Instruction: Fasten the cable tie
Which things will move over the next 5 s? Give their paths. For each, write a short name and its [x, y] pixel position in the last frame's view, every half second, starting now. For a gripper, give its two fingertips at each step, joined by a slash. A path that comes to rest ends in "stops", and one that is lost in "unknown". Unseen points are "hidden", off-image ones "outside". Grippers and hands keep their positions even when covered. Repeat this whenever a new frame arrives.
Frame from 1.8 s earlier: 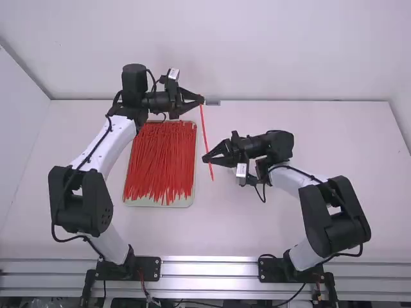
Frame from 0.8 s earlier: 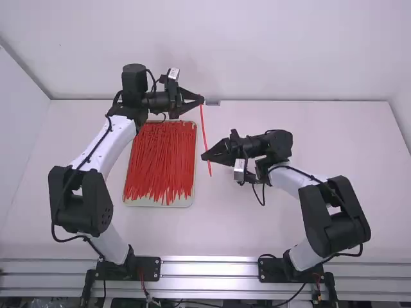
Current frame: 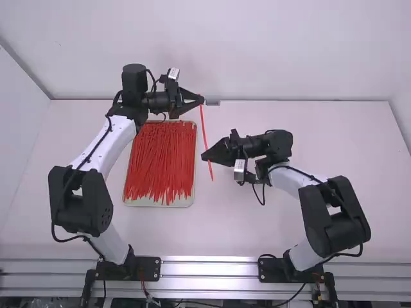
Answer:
red cable tie: [205, 139] [206, 140] [205, 138] [203, 136] [203, 134] [202, 126] [202, 116] stops
robot's right gripper: [203, 157]/[203, 156] [203, 160]/[203, 158] [204, 162]/[203, 160] [200, 163]/[200, 163] [202, 158]/[202, 158] [199, 124]/[199, 124] [196, 122]/[196, 122] [196, 125]/[196, 125] [196, 123]/[196, 123] [197, 120]/[197, 120] [196, 117]/[196, 117]

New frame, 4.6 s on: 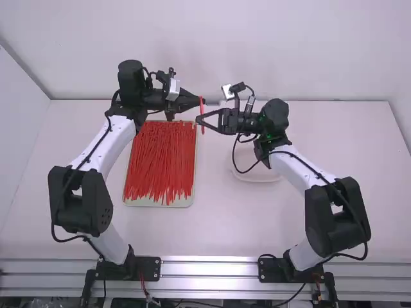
red cable tie: [202, 116] [202, 114] [201, 113] [202, 112] [203, 114] [204, 116] [209, 120] [215, 124] [215, 125] [216, 121] [218, 110]
robot's left gripper: [204, 101]/[204, 101] [204, 103]/[204, 103] [206, 103]/[206, 103] [207, 105]/[207, 105] [211, 106]/[211, 106] [208, 106]/[208, 106] [218, 114]/[218, 114] [221, 115]/[221, 115] [221, 120]/[221, 120] [219, 126]/[219, 126] [219, 130]/[219, 130]
robot's right gripper: [197, 119]/[197, 119] [195, 117]/[195, 117] [195, 112]/[195, 112] [196, 110]/[196, 110] [201, 109]/[201, 109] [207, 106]/[207, 106] [217, 97]/[217, 98] [212, 99]/[212, 99] [212, 102]/[212, 102] [211, 88]/[211, 88] [213, 73]/[213, 73]

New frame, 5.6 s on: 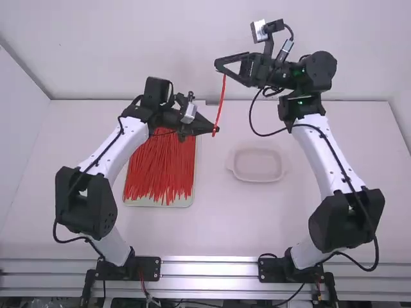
red cable tie: [220, 105] [222, 103] [223, 99] [224, 96] [226, 96] [231, 103] [240, 114] [249, 125] [262, 143] [250, 160] [251, 159]
robot's left gripper: [219, 129]/[219, 129] [219, 126]/[219, 126] [220, 122]/[220, 122] [220, 120]/[220, 120] [221, 111]/[219, 127] [214, 101]/[219, 123] [195, 115]/[204, 128] [189, 131]/[199, 143] [185, 135]/[196, 145] [185, 135]/[196, 145] [180, 137]/[191, 146]
robot's right gripper: [217, 65]/[216, 63] [229, 81]/[227, 82] [217, 108]/[217, 107] [211, 106]/[211, 106] [211, 109]/[211, 109] [225, 110]/[225, 110] [239, 124]/[239, 124] [240, 135]/[240, 135] [254, 150]/[254, 150] [240, 152]/[261, 153] [245, 151]/[269, 151]

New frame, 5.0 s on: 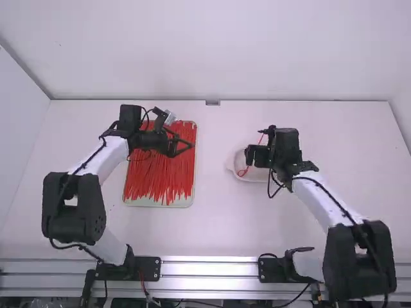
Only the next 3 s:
robot's left gripper: [180, 137]/[191, 146] [169, 135]/[185, 144] [163, 136]/[179, 143] [150, 139]/[163, 143] [137, 166]/[141, 166] [139, 185]/[139, 185] [135, 180]/[135, 180]
robot's right gripper: [245, 151]/[269, 151] [248, 150]/[273, 150] [272, 147]/[295, 148] [283, 169]/[297, 169] [284, 189]/[289, 189] [291, 180]/[291, 180] [295, 175]/[295, 175]

